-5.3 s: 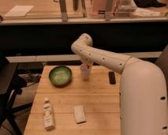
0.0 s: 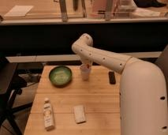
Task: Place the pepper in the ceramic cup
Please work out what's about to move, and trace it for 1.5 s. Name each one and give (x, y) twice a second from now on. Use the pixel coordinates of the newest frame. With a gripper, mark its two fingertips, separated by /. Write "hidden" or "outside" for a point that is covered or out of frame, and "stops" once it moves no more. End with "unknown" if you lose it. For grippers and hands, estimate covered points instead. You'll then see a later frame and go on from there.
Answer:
robot's right gripper: (88, 67)/(87, 67) (88, 67)/(87, 67) (89, 67)/(86, 67) (92, 68)/(80, 67)

